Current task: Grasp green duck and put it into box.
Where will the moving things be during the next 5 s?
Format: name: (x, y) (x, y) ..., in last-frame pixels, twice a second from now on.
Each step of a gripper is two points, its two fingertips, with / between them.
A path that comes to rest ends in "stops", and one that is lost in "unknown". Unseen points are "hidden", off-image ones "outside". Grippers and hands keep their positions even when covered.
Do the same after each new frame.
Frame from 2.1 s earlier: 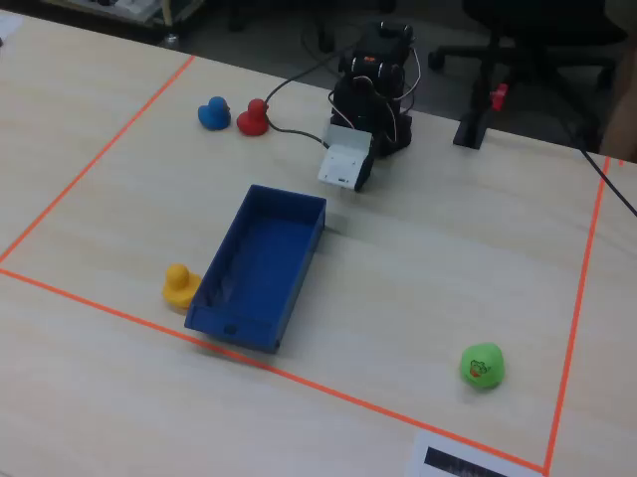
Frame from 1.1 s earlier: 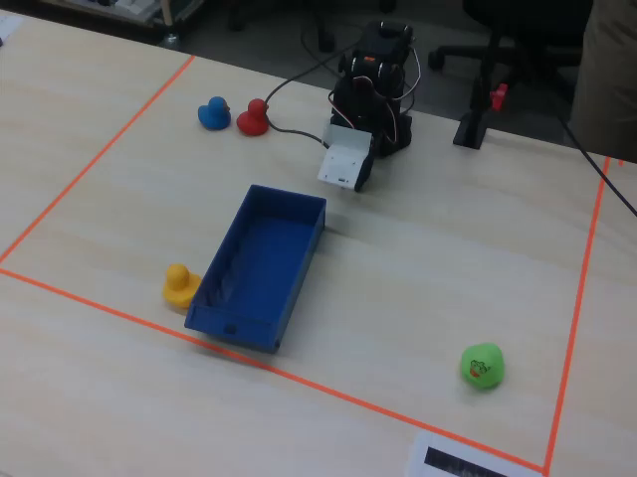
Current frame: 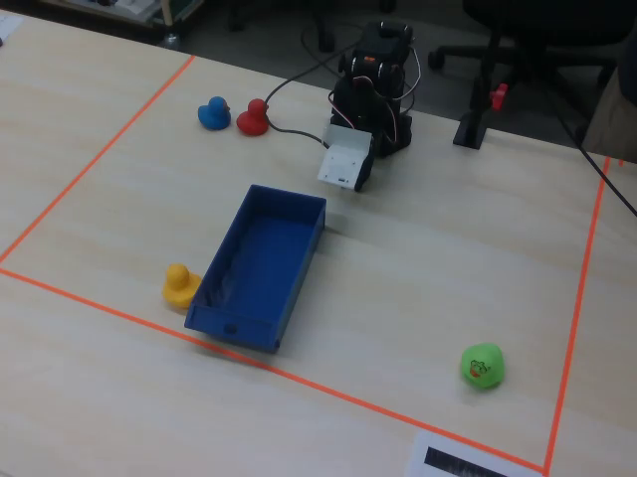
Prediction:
green rubber duck: (483, 366) (483, 366) (483, 366) (483, 366) (483, 366) (483, 366) (483, 366) (483, 366) (480, 368) (474, 375) (452, 366)
gripper: (345, 190)/(351, 191) (345, 190)/(353, 192) (345, 189)/(345, 189) (358, 203)/(358, 203) (448, 221)/(474, 215) (471, 305)/(539, 285) (470, 345)/(538, 328) (464, 367)/(529, 354) (452, 381)/(517, 369) (460, 386)/(486, 381) (446, 374)/(455, 372)

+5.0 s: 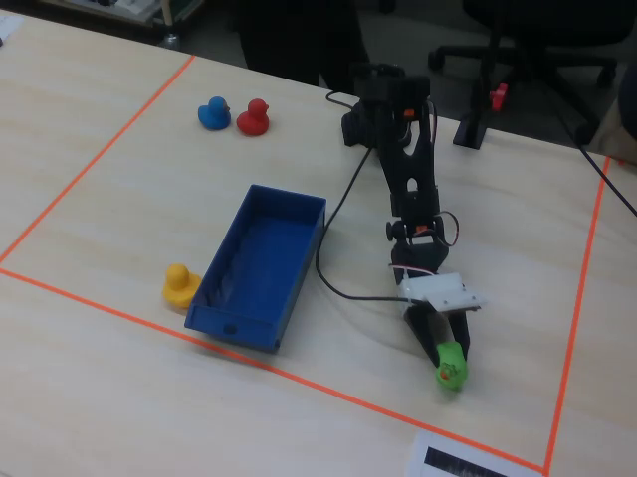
green rubber duck: (452, 366) (348, 257) (215, 191) (250, 203) (274, 216) (273, 243) (278, 271) stops
gripper: (446, 374)/(455, 372) (341, 253)/(350, 254) (207, 195)/(211, 197) (255, 209)/(260, 211) (277, 219)/(282, 221) (271, 246)/(276, 248) (258, 255)/(285, 268) (253, 238)/(275, 245) (343, 185)/(343, 185) (334, 199)/(334, 199) (341, 195)/(341, 195)

